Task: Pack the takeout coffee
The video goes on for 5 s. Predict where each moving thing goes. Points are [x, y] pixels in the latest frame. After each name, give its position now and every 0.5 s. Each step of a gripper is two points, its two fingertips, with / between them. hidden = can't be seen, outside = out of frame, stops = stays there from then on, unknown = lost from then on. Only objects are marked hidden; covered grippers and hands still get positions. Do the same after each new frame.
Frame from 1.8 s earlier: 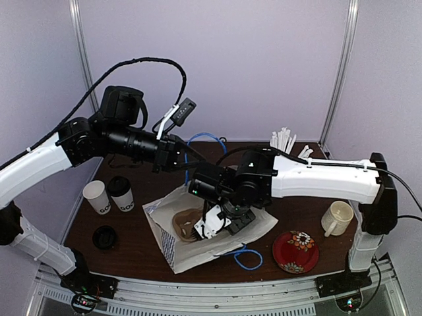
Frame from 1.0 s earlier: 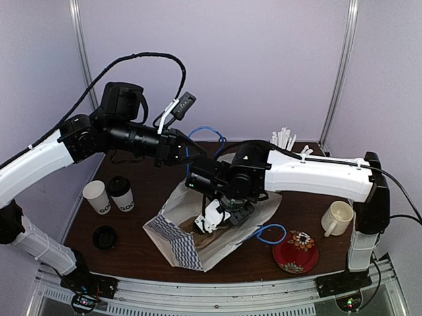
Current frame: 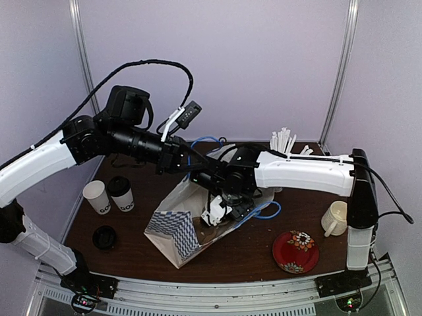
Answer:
blue checkered paper bag: [203, 210] [201, 208] [197, 206] [208, 212] [211, 214] [208, 211] [205, 208] [202, 207] stops
robot's left gripper: [207, 165]/[207, 165] [205, 165]/[205, 165] [198, 155]/[198, 155] [212, 155]/[212, 155] [219, 152]/[219, 152] [220, 153]/[220, 153] [219, 161]/[219, 161] [215, 160]/[215, 160] [215, 161]/[215, 161] stops
robot's right gripper: [240, 211]/[224, 194] [236, 202]/[226, 187] [240, 195]/[230, 176] [240, 228]/[226, 208] [241, 223]/[225, 195] [238, 216]/[226, 189] [231, 208]/[225, 193] [232, 207]/[225, 188] [229, 206]/[221, 186] [231, 214]/[220, 190] [229, 203]/[222, 186]

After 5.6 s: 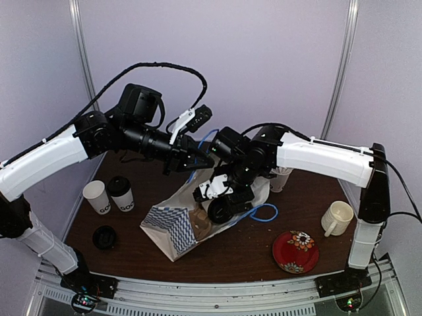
blue checkered paper bag: [201, 206] [198, 204] [196, 204] [199, 205] [204, 207] [203, 207] [203, 207] [196, 204] [191, 203] [189, 202] [181, 198]
white coffee cup with black lid: [216, 207] [212, 208] [211, 204] [215, 204] [217, 206] [217, 206] [216, 205] [215, 205] [214, 199] [215, 188] [229, 147]
robot's left gripper: [213, 165]/[213, 165] [212, 165]/[212, 165] [212, 164]/[212, 164] [206, 154]/[206, 154] [202, 152]/[206, 165] [194, 146]/[200, 170] [195, 146]/[200, 171] [194, 146]/[200, 171] [193, 147]/[200, 171] [187, 144]/[198, 167] [170, 138]/[185, 153]
robot's right gripper: [231, 213]/[221, 184] [222, 218]/[214, 198] [221, 204]/[217, 190] [225, 200]/[221, 186] [230, 212]/[225, 194] [228, 219]/[226, 190] [219, 217]/[223, 189] [212, 218]/[220, 194] [213, 208]/[219, 193] [217, 196]/[221, 179] [238, 151]/[239, 135]

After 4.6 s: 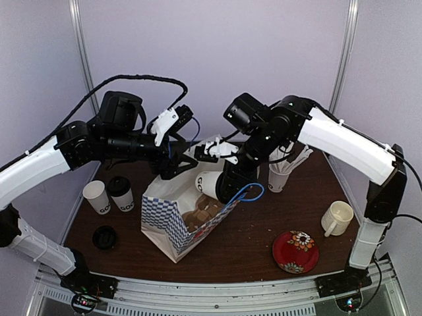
blue checkered paper bag: [189, 201] [179, 196] stops
white coffee cup with black lid: [216, 186] [234, 133] [263, 162] [265, 210] [268, 218] [283, 231] [299, 236] [304, 232] [302, 232] [298, 233] [289, 230]
robot's left gripper: [183, 141]/[196, 163] [168, 139]/[183, 153] [165, 136]/[181, 149] [165, 136]/[181, 149] [164, 137]/[180, 150] [162, 138]/[178, 151] [161, 141]/[177, 154] [161, 100]/[179, 123] [218, 130]/[227, 169] [224, 148]/[230, 189] [226, 163]/[230, 204]
robot's right gripper: [223, 193]/[225, 176] [247, 142]/[249, 126] [282, 179]/[281, 163] [269, 213]/[269, 201] [263, 218]/[269, 204] [260, 205]/[266, 190] [285, 216]/[282, 195] [309, 224]/[308, 202] [315, 240]/[317, 220] [308, 244]/[312, 226] [303, 244]/[305, 228]

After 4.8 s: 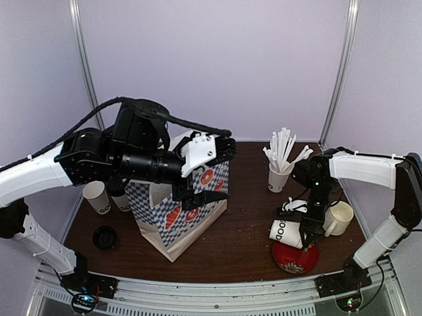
white coffee cup with black lid: [291, 234] [283, 222] [285, 236] [309, 250] [319, 248] [316, 243] [312, 234] [300, 216] [290, 205] [286, 202] [282, 201]
robot's left gripper: [223, 157]/[228, 197] [250, 208]/[242, 248] [267, 213]/[255, 247] [271, 208]/[259, 238] [257, 207]/[251, 240] [239, 195]/[241, 228] [236, 187]/[243, 222] [237, 167]/[252, 200] [261, 169]/[272, 198] [264, 176]/[274, 205] [266, 181]/[275, 209]
robot's right gripper: [305, 245]/[308, 227] [298, 231]/[299, 216] [298, 232]/[297, 220] [296, 232]/[295, 222] [306, 226]/[308, 207] [330, 250]/[326, 226] [319, 252]/[316, 235] [303, 220]/[300, 201] [294, 221]/[287, 201] [289, 219]/[283, 199] [287, 218]/[281, 199]

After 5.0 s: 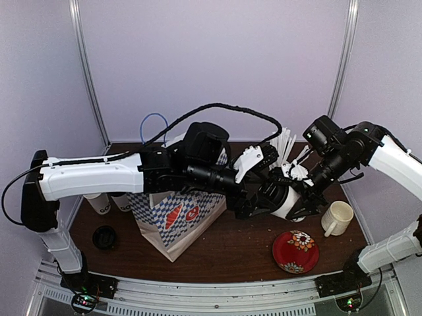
blue checkered paper bag: [179, 196] [179, 196] [179, 196] [179, 196] [179, 196] [180, 196] [182, 195] [199, 192] [215, 190] stops
white coffee cup with black lid: [282, 201] [282, 201] [280, 204] [271, 215] [244, 237] [218, 242] [199, 238] [165, 236] [134, 234] stops
robot's left gripper: [266, 181]/[275, 210] [267, 184]/[274, 210] [266, 186]/[271, 211] [257, 190]/[262, 213] [234, 229]/[234, 255] [202, 218]/[207, 245] [187, 220]/[193, 246] [151, 224]/[162, 247] [121, 218]/[139, 233] [117, 219]/[140, 235] [138, 155]/[162, 171]
robot's right gripper: [287, 218]/[281, 199] [286, 219]/[280, 199] [285, 222]/[279, 201] [285, 213]/[276, 185] [245, 143]/[248, 126] [208, 149]/[214, 134] [213, 145]/[215, 142] [240, 143]/[240, 143] [249, 152]/[249, 152] [248, 153]/[248, 152] [246, 155]/[247, 154]

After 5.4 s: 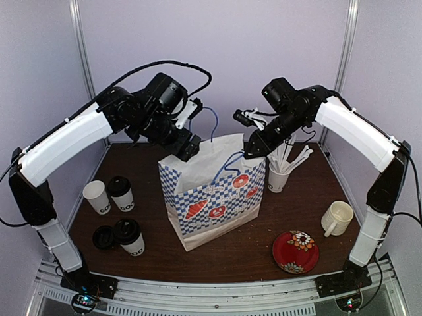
blue checkered paper bag: [213, 191] [216, 194] [223, 200] [227, 217] [228, 226] [229, 230] [227, 219] [226, 209] [225, 204] stops
brown cardboard cup carrier: hidden hidden [229, 214] [230, 220] [230, 224] [231, 226] [230, 221] [229, 217] stops
robot's left gripper: [174, 136]/[197, 151] [194, 130]/[195, 131] [210, 134]/[210, 134] [210, 187]/[210, 187] [221, 212]/[221, 212] [225, 207]/[225, 207] [220, 184]/[220, 184] [202, 168]/[210, 182] [116, 196]/[140, 217] [102, 218]/[129, 230] [112, 223]/[137, 231]
robot's right gripper: [245, 157]/[246, 157] [246, 156]/[248, 154] [264, 139]/[271, 132] [282, 148]/[284, 135] [290, 188]/[282, 169] [282, 204]/[273, 180] [254, 207]/[243, 182] [239, 172]/[239, 172] [234, 167]/[234, 167] stops

